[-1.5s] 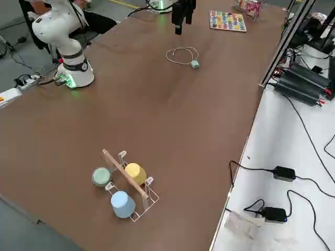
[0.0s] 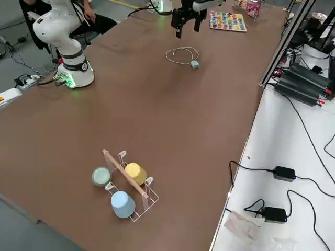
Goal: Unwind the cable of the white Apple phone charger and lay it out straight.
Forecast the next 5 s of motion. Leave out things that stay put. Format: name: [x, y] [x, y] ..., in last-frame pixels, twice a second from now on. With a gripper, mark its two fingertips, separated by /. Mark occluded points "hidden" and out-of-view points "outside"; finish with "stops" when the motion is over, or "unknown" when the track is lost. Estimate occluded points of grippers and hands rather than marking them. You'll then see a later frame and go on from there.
white phone charger with cable: [185, 58] [185, 58] [185, 58] [185, 58] [185, 58] [185, 58] [186, 57] [187, 57] [188, 54] [190, 51] [190, 49]
robot's left gripper: [221, 4]/outside [211, 24]/[214, 19] [203, 39]/[207, 34] [198, 46]/[202, 42] [196, 47]/[200, 44] [193, 51]/[197, 48] [195, 50]/[196, 49] [196, 46]/[196, 46] [197, 36]/[198, 36] [199, 22]/[200, 22] [196, 12]/[196, 12]
robot's right gripper: [179, 37]/[195, 31] [182, 38]/[198, 35] [185, 41]/[202, 38] [185, 41]/[203, 38] [185, 42]/[203, 40] [185, 42]/[203, 40] [185, 42]/[203, 40] [185, 42]/[203, 40] [185, 43]/[202, 41] [186, 43]/[202, 41] [189, 45]/[204, 42]

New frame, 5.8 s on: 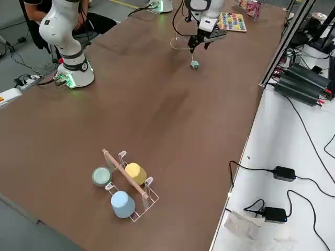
robot's left gripper: [191, 20]/[191, 19] [197, 14]/[197, 13] outside outside outside outside outside stops
robot's right gripper: [192, 52]/[205, 48] [193, 53]/[205, 49] [193, 53]/[206, 49] [193, 52]/[206, 49] [192, 58]/[204, 55] [191, 58]/[202, 55] [188, 60]/[197, 57] [189, 61]/[199, 58] stops

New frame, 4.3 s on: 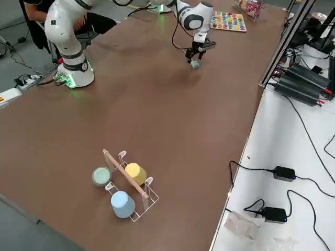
white phone charger with cable: [187, 54] [187, 54] [186, 54] [187, 54] [189, 54] [194, 53] [199, 52] [203, 56] [202, 59] [200, 61] [189, 59]
robot's right gripper: [190, 62]/[199, 59] [189, 64]/[199, 60] [188, 65]/[197, 62] [191, 65]/[196, 63] [193, 66]/[198, 64] [207, 67]/[210, 64] [216, 69]/[218, 65] [219, 74]/[221, 70] [218, 75]/[219, 70] [217, 76]/[218, 71] [218, 75]/[220, 68]

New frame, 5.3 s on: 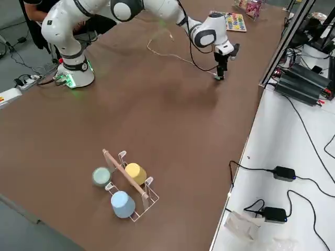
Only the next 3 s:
robot's right gripper: [222, 78]/[225, 70] [226, 86]/[227, 77] [221, 82]/[220, 72] [183, 70]/[189, 58] [171, 51]/[182, 41] [170, 42]/[182, 32] [171, 41]/[182, 31]

